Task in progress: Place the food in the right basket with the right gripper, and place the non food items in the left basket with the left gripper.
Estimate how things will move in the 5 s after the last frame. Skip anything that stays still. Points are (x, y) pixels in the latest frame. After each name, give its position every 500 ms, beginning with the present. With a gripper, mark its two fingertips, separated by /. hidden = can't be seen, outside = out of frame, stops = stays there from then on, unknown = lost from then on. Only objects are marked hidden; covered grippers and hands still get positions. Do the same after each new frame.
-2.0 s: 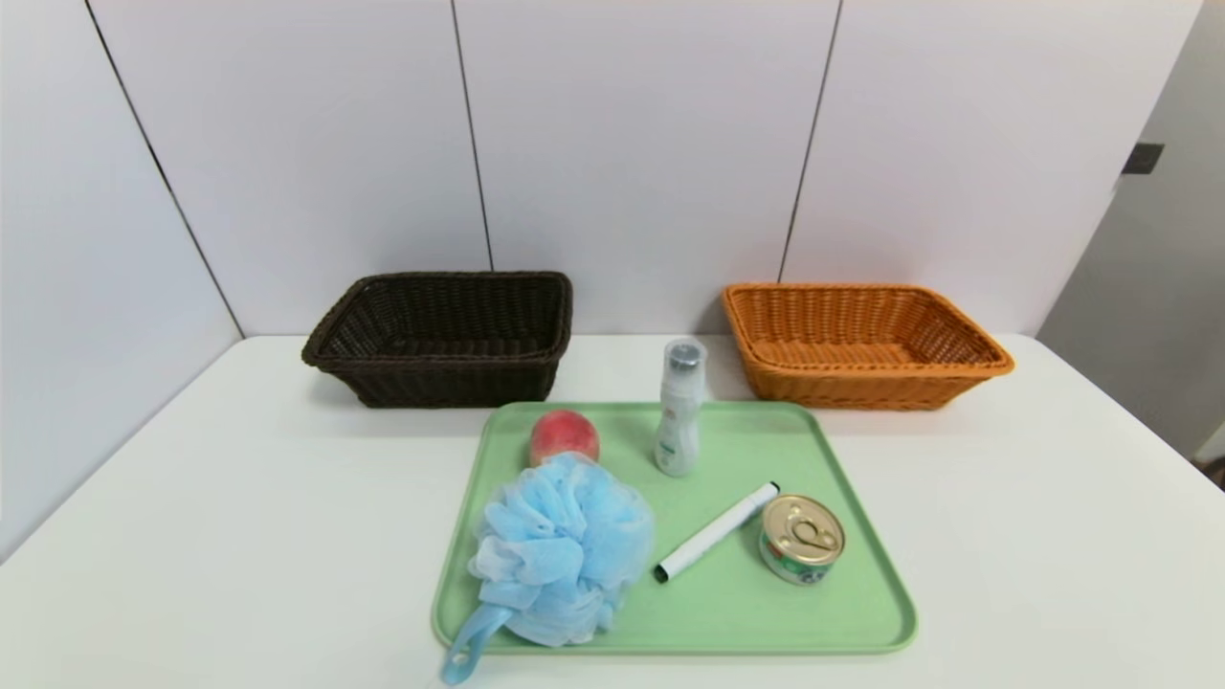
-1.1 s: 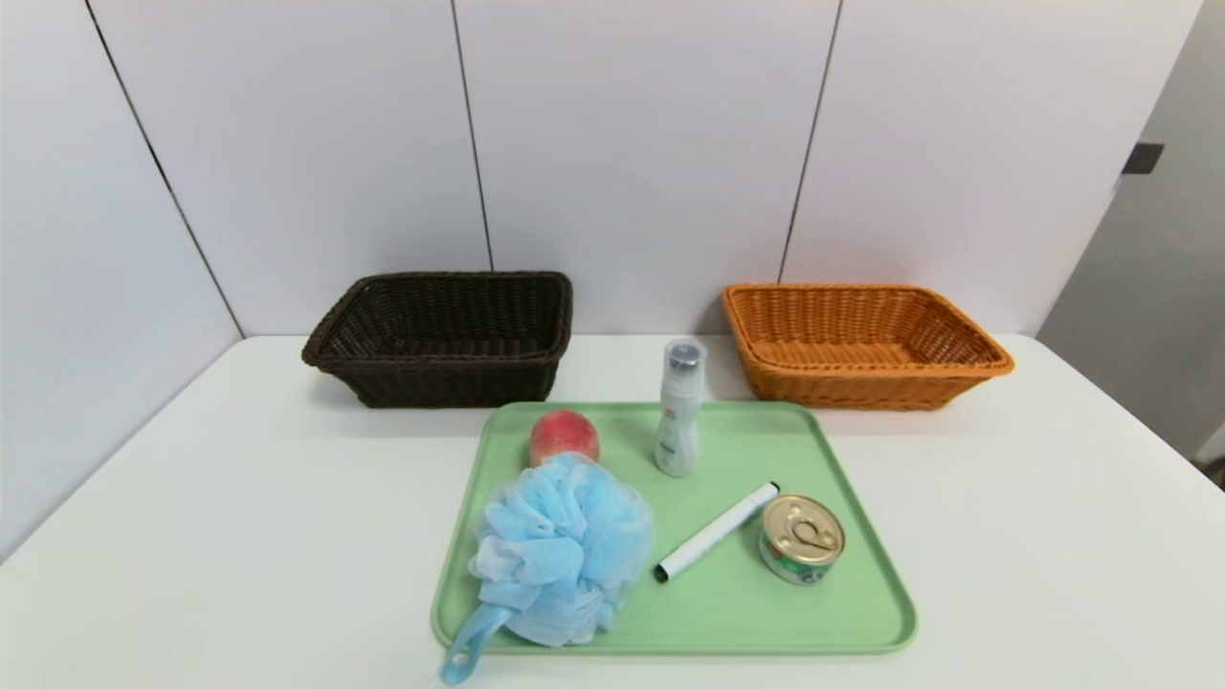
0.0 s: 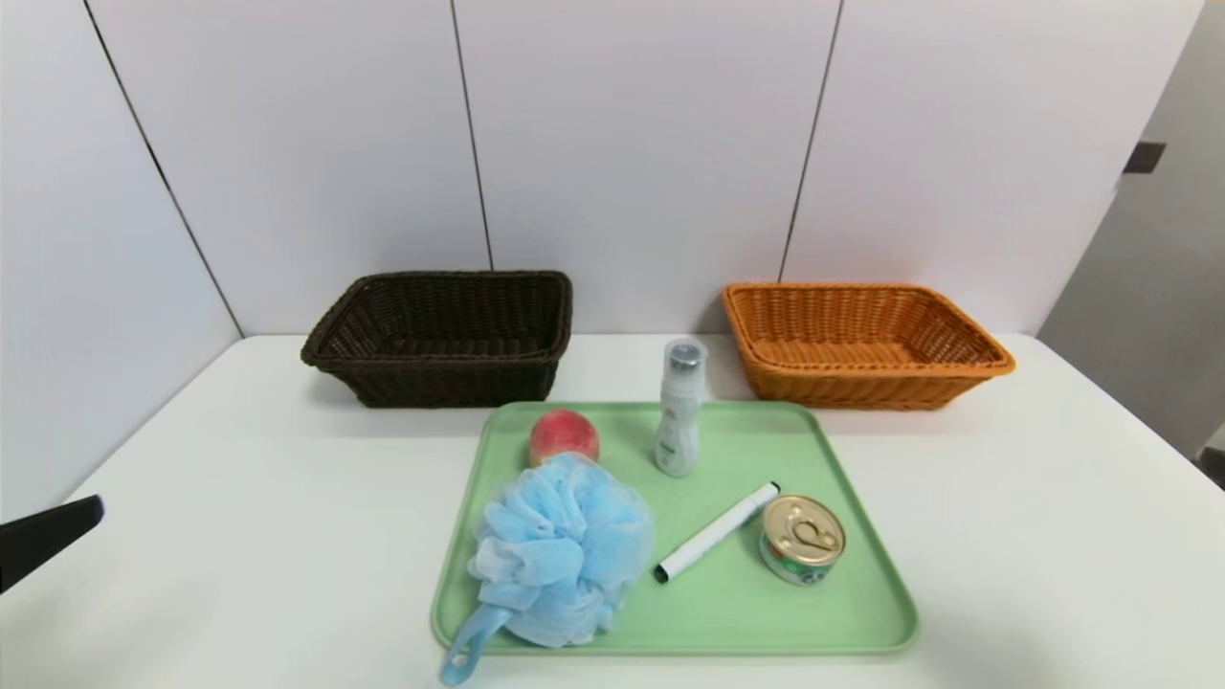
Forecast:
blue bath sponge: (557, 555) (557, 555) (557, 555) (557, 555) (557, 555) (557, 555) (557, 559) (557, 565) (555, 566) (552, 566) (530, 563)
robot's left gripper: outside/(91, 502) (178, 409)/(271, 410) (303, 408)/(385, 425) (395, 401)/(479, 406) (446, 409)/(536, 406) (513, 451)/(613, 460) (505, 476)/(605, 498) (512, 512)/(611, 542) (514, 524)/(611, 555) (545, 535)/(595, 552) (543, 517)/(569, 525)
robot's right gripper: (1200, 464)/outside (1086, 429)/(1181, 418) (941, 384)/(1015, 363) (877, 375)/(948, 353) (869, 380)/(944, 359) (867, 389)/(945, 371) (871, 388)/(949, 372) (873, 396)/(951, 379) stops

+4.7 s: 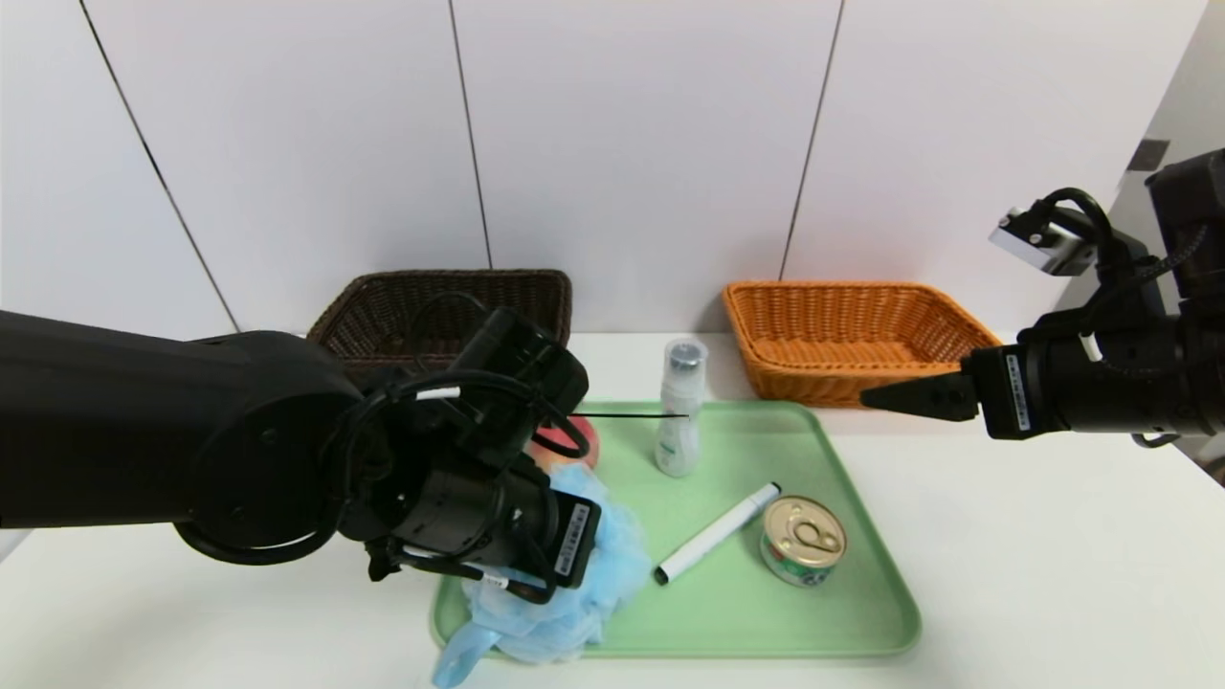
blue bath sponge: (551, 568) (512, 558) (475, 450) (413, 308) (377, 265) (384, 285) (403, 319) stops
robot's left gripper: (549, 533)/(586, 545) (521, 513)/(538, 518) (469, 416)/(483, 418) (408, 268)/(420, 268) (364, 226)/(374, 226) (385, 255)/(392, 254) (372, 277)/(416, 272) (333, 225)/(402, 216) (329, 273)/(415, 261) (367, 366)/(467, 360) (359, 423)/(463, 426)

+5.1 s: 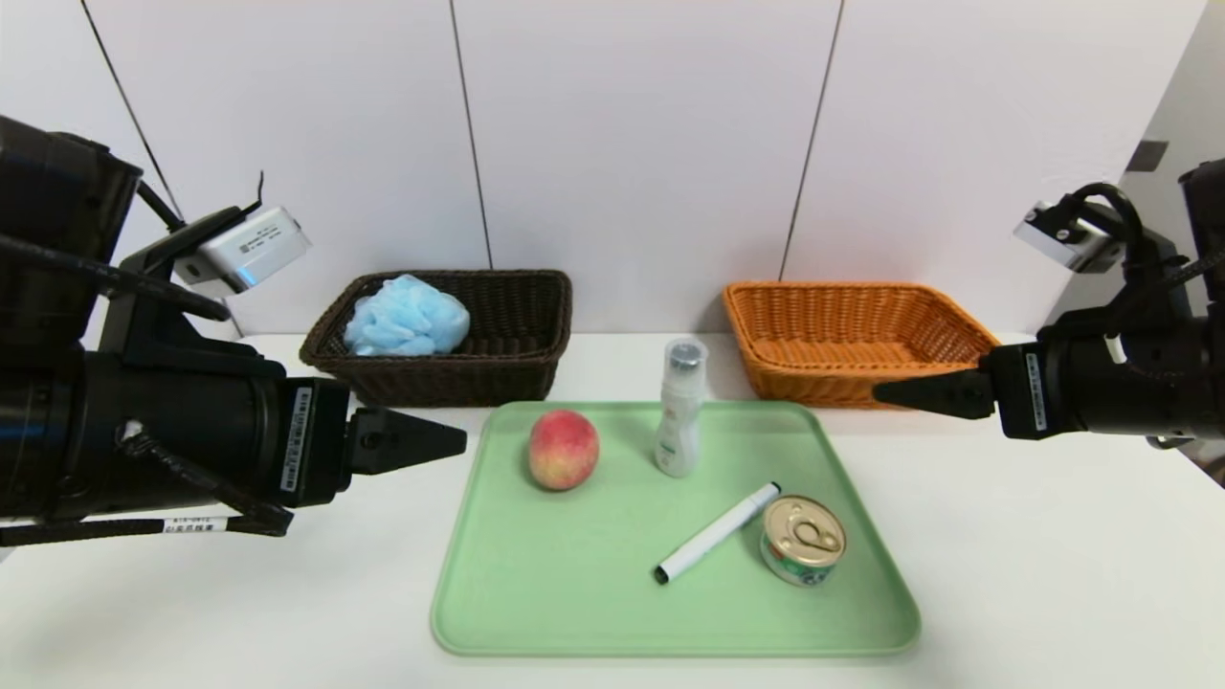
robot's left gripper: (355, 428)/(459, 434) (309, 466)/(416, 478) (278, 469)/(385, 472) (261, 465)/(371, 464) (265, 463)/(375, 461) (263, 461)/(373, 458) (264, 462)/(374, 459) (265, 463)/(375, 461) stops
robot's right gripper: (884, 397)/(961, 381) (833, 367)/(906, 340) (716, 366)/(791, 319) (580, 392)/(670, 330) (530, 515)/(622, 432) (515, 532)/(612, 461) (526, 530)/(628, 481) (520, 514)/(621, 475) (519, 508)/(617, 477) (526, 479)/(620, 455) (525, 470)/(615, 448)

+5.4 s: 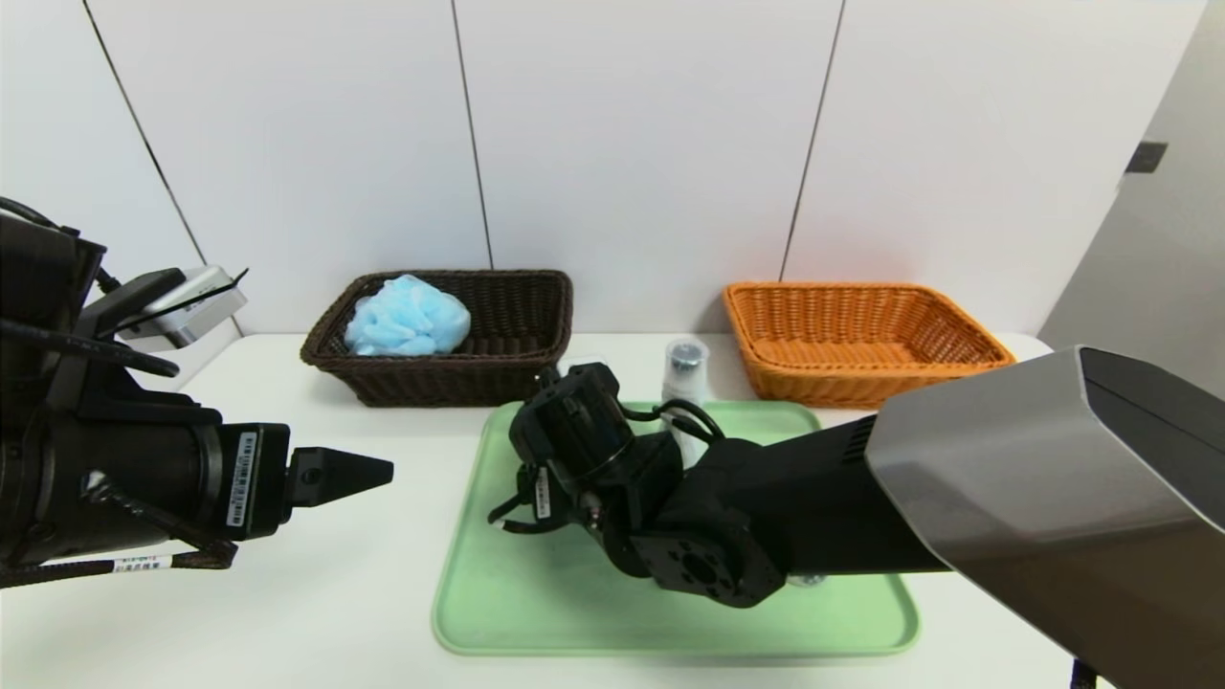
peach: hidden hidden hidden hidden (668, 258) (734, 257) (801, 256) (852, 261) (846, 291) (839, 321) (834, 339)
robot's left gripper: (275, 468)/(384, 467) (275, 469)/(384, 467) (275, 467)/(384, 466) (270, 461)/(379, 459) (263, 457)/(372, 454) (267, 452)/(376, 449) (269, 453)/(378, 450) (270, 455)/(379, 452) (268, 455)/(377, 451) (264, 452)/(373, 448) (260, 449)/(368, 445)
robot's right gripper: (534, 468)/(619, 447) (551, 468)/(603, 455) (548, 455)/(602, 441) (557, 408)/(619, 394) (628, 298)/(696, 288) (783, 215)/(845, 215) (847, 231)/(901, 232) (836, 284)/(884, 281) (818, 329)/(862, 324) (807, 345)/(864, 338) (806, 328)/(877, 322)

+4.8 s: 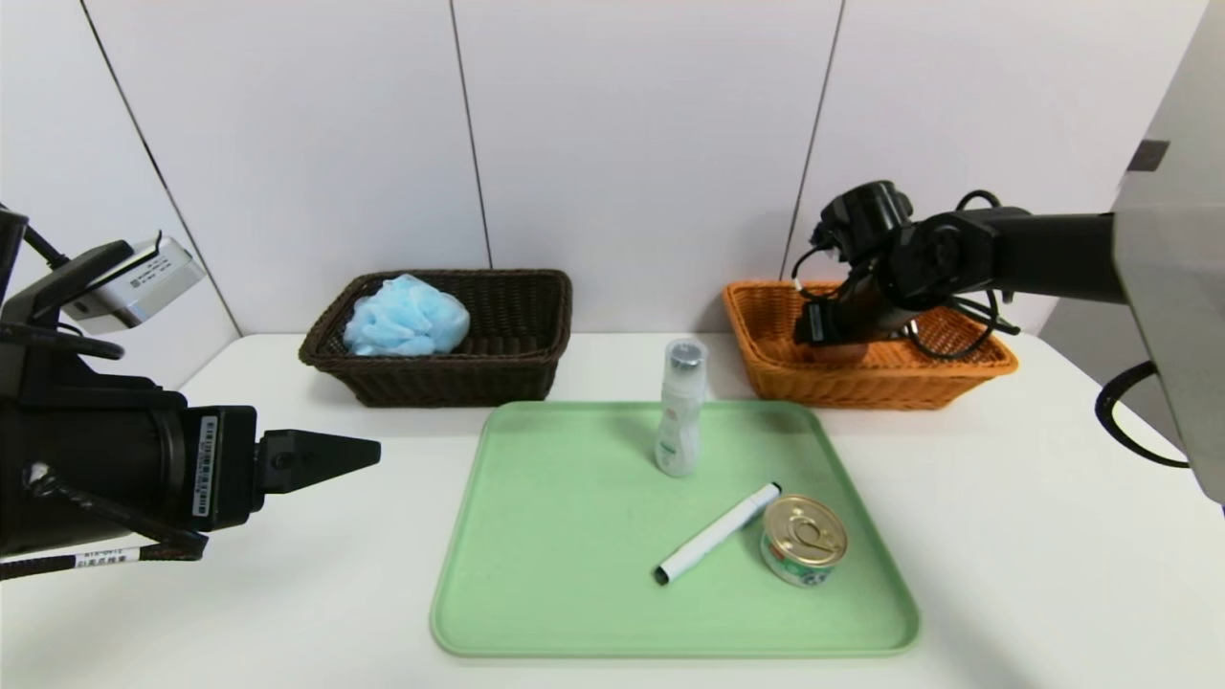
white bottle: (680, 408) (680, 408) (680, 408) (680, 408) (680, 408) (680, 408) (680, 408) (681, 408) (679, 399) (619, 333) (559, 267)
robot's left gripper: (263, 451)/(371, 447) (275, 430)/(380, 424) (354, 397)/(450, 393) (488, 376)/(576, 393) (599, 387)/(683, 417) (632, 391)/(715, 424) (663, 397)/(743, 436) (676, 398)/(754, 435) (694, 400)/(732, 417) (695, 383)/(719, 393) (630, 294)/(655, 299)
robot's right gripper: (807, 339)/(873, 331) (826, 288)/(908, 284) (906, 286)/(1013, 279) (946, 360)/(1056, 345) (960, 360)/(1070, 344) (963, 362)/(1074, 346) (965, 366)/(1076, 350) (965, 367)/(1076, 351) (965, 368)/(1076, 352) (967, 378)/(1079, 360) (972, 381)/(1084, 364)

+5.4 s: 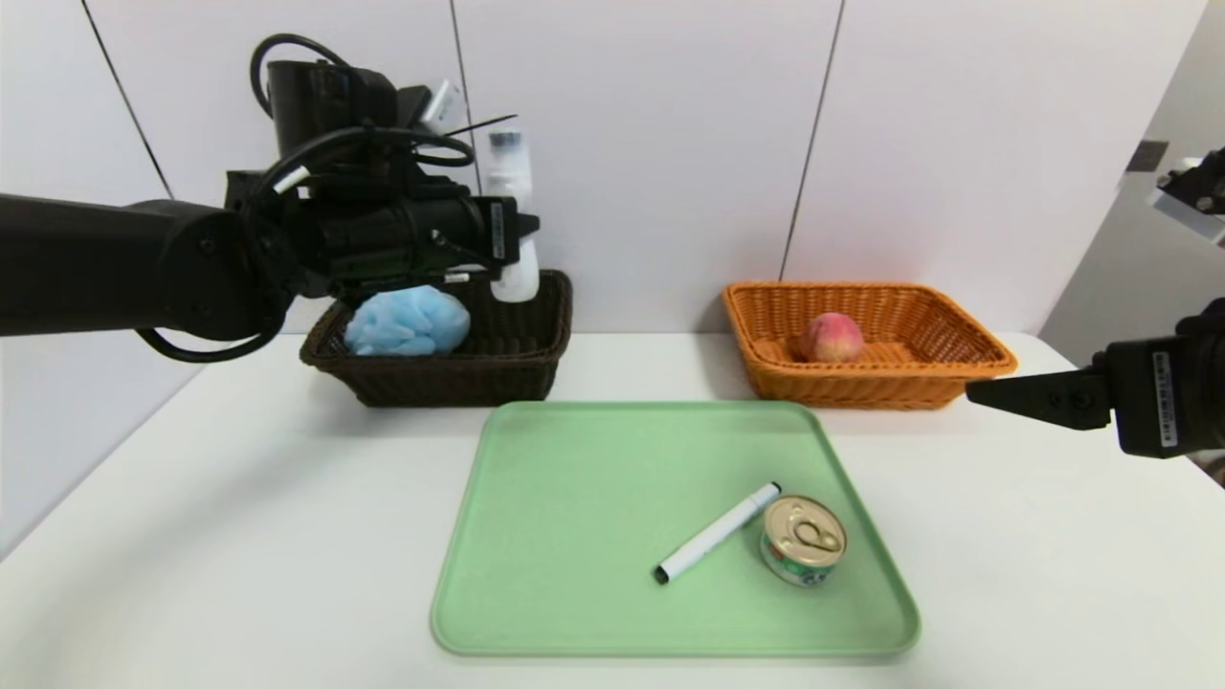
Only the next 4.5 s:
white bottle: (511, 214) (502, 234) (501, 255) (513, 275) (524, 286) (535, 296) (536, 297) hidden hidden hidden
robot's left gripper: (520, 224)/(543, 225) (482, 236)/(503, 236) (499, 248)/(519, 251) (512, 278)/(531, 281) (504, 286)/(541, 293) (479, 259)/(535, 268) (473, 255)/(544, 267) (553, 324)/(636, 352) (621, 424)/(711, 484) (650, 453)/(736, 527)
robot's right gripper: (977, 393)/(1089, 374) (978, 396)/(1089, 376) (974, 406)/(1084, 385) (963, 422)/(1072, 400) (958, 423)/(1066, 402) (958, 422)/(1067, 401) (955, 396)/(1063, 381) (943, 407)/(1050, 392) (936, 408)/(1042, 393) (934, 410)/(1039, 396)

